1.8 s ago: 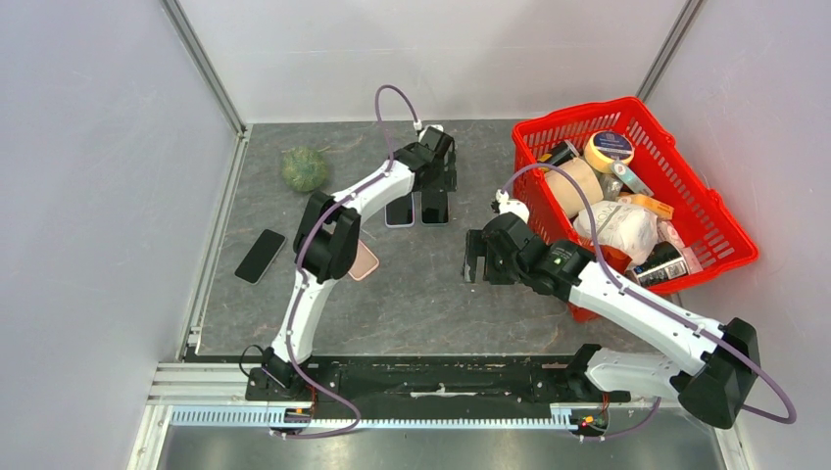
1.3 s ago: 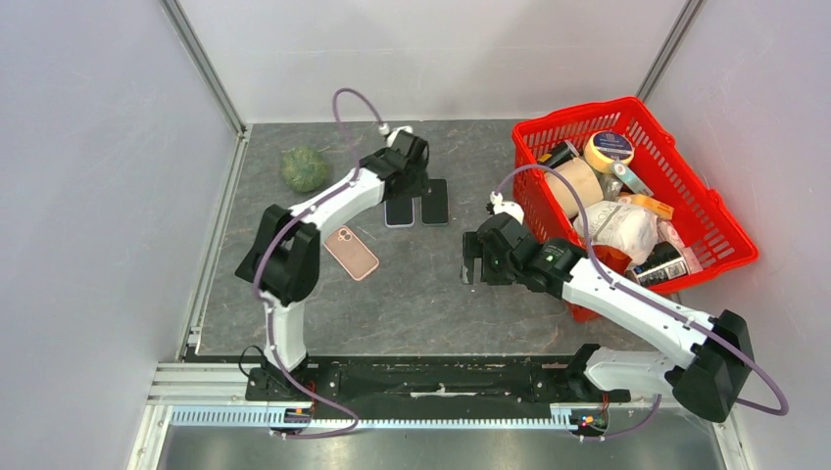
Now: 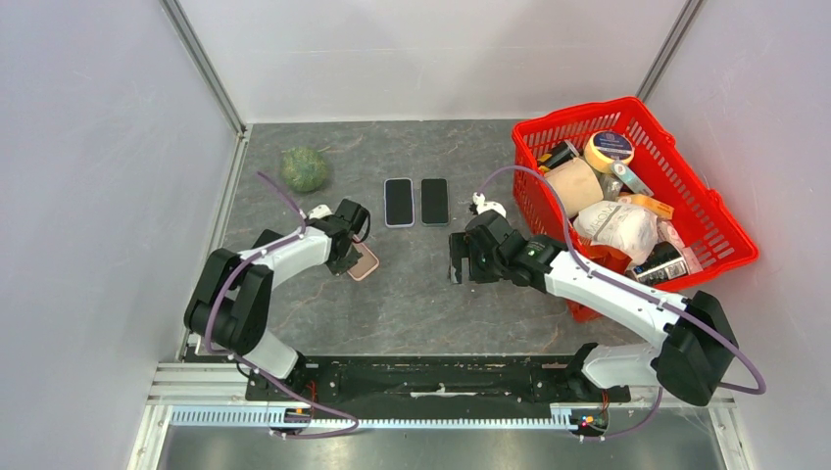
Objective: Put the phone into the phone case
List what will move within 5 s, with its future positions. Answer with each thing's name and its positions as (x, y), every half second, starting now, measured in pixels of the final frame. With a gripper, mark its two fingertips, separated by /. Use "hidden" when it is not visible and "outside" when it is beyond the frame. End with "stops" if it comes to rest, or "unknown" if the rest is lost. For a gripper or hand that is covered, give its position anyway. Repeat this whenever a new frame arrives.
pink phone case: (352, 253) (392, 272) (417, 284) stops
black phone: (260, 256) (260, 256) (260, 256) (260, 256) (260, 256) (260, 256) (265, 257) (277, 257) (308, 251) (324, 245) (326, 244)
robot's left gripper: (347, 268)/(347, 268) (401, 294)/(401, 294) (387, 288)/(415, 287) (288, 239)/(301, 226) (239, 251)/(242, 244) (233, 262)/(234, 256) (237, 264)/(238, 260) (254, 271)/(257, 268) (293, 262)/(296, 259) (291, 268)/(311, 250) (308, 259)/(332, 240)

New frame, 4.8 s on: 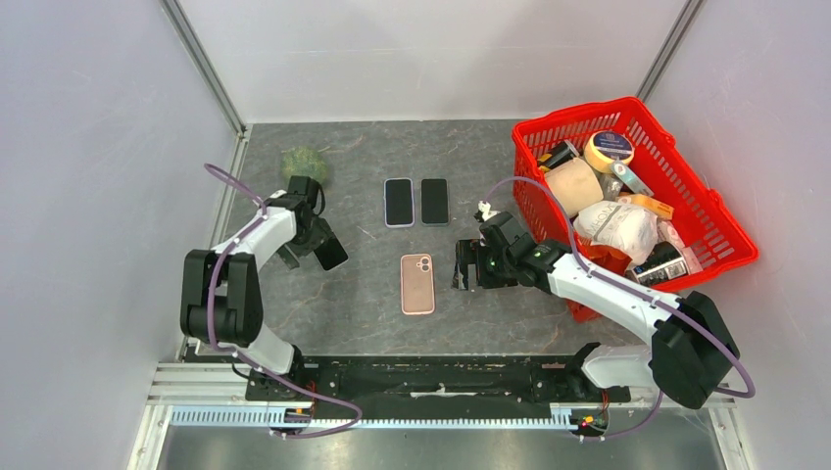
black phone: (326, 244) (326, 244) (327, 244) (341, 254) (363, 265) (383, 274) (389, 271) (401, 269) (413, 268) (417, 273) (417, 276)
robot's left gripper: (299, 264)/(322, 245) (314, 254)/(338, 236) (316, 254)/(340, 237) (328, 258)/(350, 245) (361, 275)/(385, 266) (375, 278)/(397, 268) (384, 276)/(405, 265) (384, 275)/(409, 260) (383, 266)/(401, 257) (391, 282)/(392, 282) (398, 285)/(398, 285)
robot's right gripper: (453, 285)/(484, 282) (453, 285)/(484, 282) (453, 285)/(484, 282) (453, 285)/(484, 282) (446, 289)/(476, 287) (411, 278)/(431, 281) (398, 280)/(411, 283) (403, 280)/(403, 280) (423, 276)/(423, 276) (425, 287)/(425, 287) (423, 290)/(423, 290)

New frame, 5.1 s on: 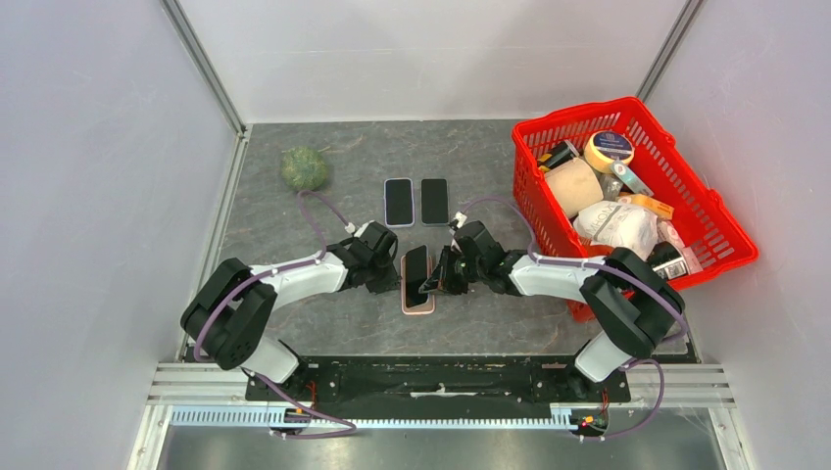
black phone: (417, 277) (416, 280) (416, 281) (424, 283) (430, 284) stops
robot's left gripper: (399, 285)/(399, 285) (399, 285)/(399, 285) (400, 285)/(400, 285) (403, 284)/(403, 284) (403, 284)/(403, 284) (406, 284)/(406, 284) (408, 284)/(408, 284) (409, 284)/(409, 284) (409, 278)/(409, 278) (401, 273)/(401, 273) (399, 263)/(399, 263)
robot's right gripper: (423, 291)/(423, 291) (424, 295)/(424, 295) (421, 295)/(422, 296) (427, 297)/(440, 298) (436, 296)/(455, 296) (446, 302)/(449, 302) (447, 302)/(447, 302) (435, 303)/(435, 303) (436, 290)/(450, 288) (430, 295)/(456, 294) (407, 304)/(435, 301)

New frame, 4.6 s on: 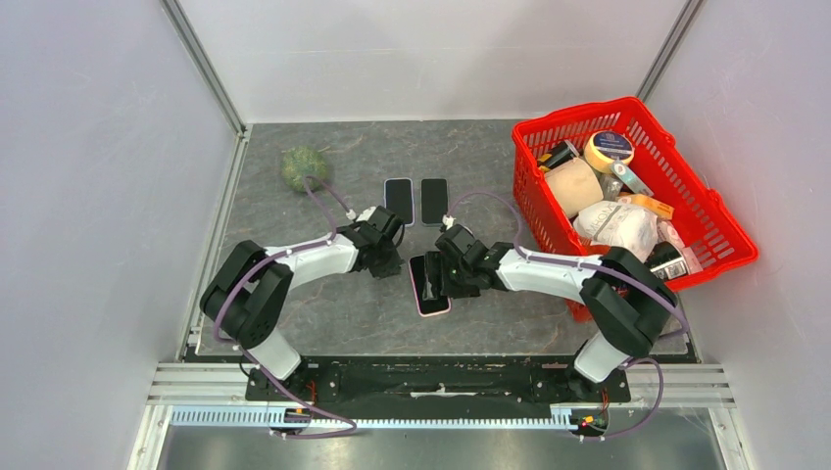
pink phone case: (430, 286) (430, 292) (431, 298) (431, 303) (431, 304) (431, 304) (431, 304) (431, 304) (429, 302) (409, 293) (413, 293)
black phone: (430, 284) (430, 291) (431, 297) (431, 303) (431, 304) (431, 304) (431, 304) (431, 304) (429, 301) (409, 293) (413, 292)
robot's left gripper: (398, 270)/(398, 270) (402, 260)/(402, 260) (433, 264)/(433, 264) (426, 269)/(432, 268) (422, 301)/(425, 300) (428, 305)/(428, 305) (430, 301)/(430, 301) (428, 314)/(430, 314) (427, 330)/(427, 330) (399, 313)/(399, 313) (392, 312)/(392, 312)
robot's right gripper: (425, 297)/(452, 295) (399, 306)/(426, 303) (435, 275)/(467, 275) (455, 285)/(479, 286) (449, 304)/(467, 302) (449, 305)/(464, 303) (451, 305)/(463, 303) (447, 305)/(460, 303) (442, 302)/(463, 301) (436, 304)/(454, 303) (443, 301)/(447, 301)

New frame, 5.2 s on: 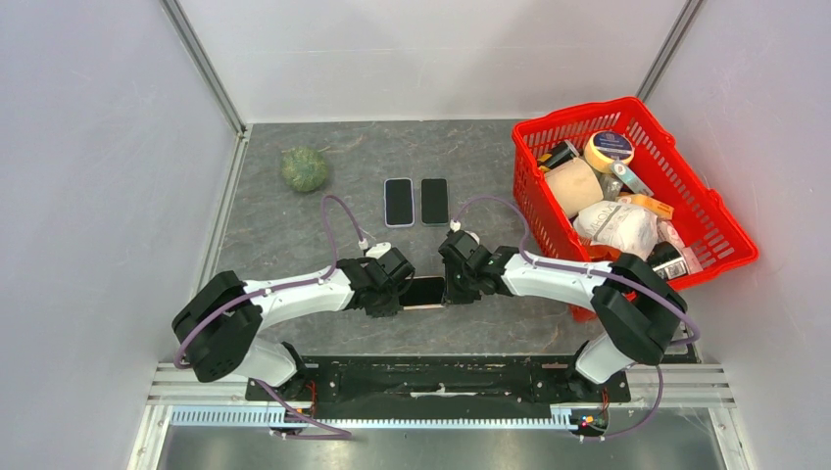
robot's left gripper: (392, 312)/(392, 312) (392, 311)/(392, 311) (393, 311)/(393, 311) (395, 311)/(395, 311) (396, 312)/(396, 312) (397, 312)/(397, 312) (397, 312)/(397, 312) (403, 314)/(403, 314) (412, 312)/(412, 312) (388, 304)/(388, 304) (382, 301)/(385, 300)
robot's right gripper: (445, 301)/(446, 301) (445, 302)/(445, 302) (445, 302)/(445, 302) (445, 293)/(450, 292) (442, 292)/(445, 292) (445, 294)/(446, 294) (446, 295)/(446, 295) (448, 272)/(462, 271) (437, 266)/(450, 265) (434, 286)/(445, 285) (439, 309)/(451, 308)

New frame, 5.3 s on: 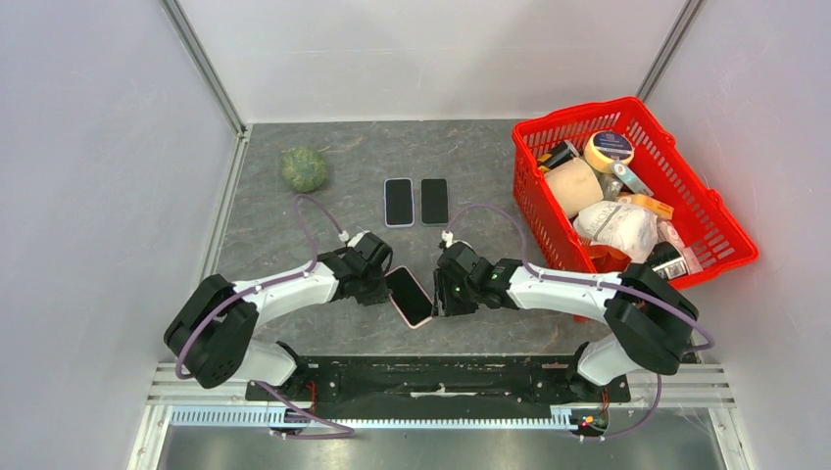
robot's left gripper: (385, 299)/(387, 298) (387, 298)/(389, 297) (388, 298)/(390, 297) (389, 298)/(390, 297) (389, 297)/(390, 297) (389, 297)/(391, 297) (389, 297)/(390, 297) (382, 289)/(390, 286) (365, 295)/(391, 283) (379, 295)/(405, 278) (379, 301)/(405, 283)
robot's right gripper: (433, 314)/(445, 313) (427, 317)/(436, 316) (424, 313)/(439, 313) (426, 303)/(438, 303) (426, 307)/(434, 306) (426, 309)/(434, 307) (427, 307)/(433, 305) (416, 304)/(430, 301) (412, 302)/(429, 300) (432, 283)/(464, 283) (439, 287)/(472, 286)

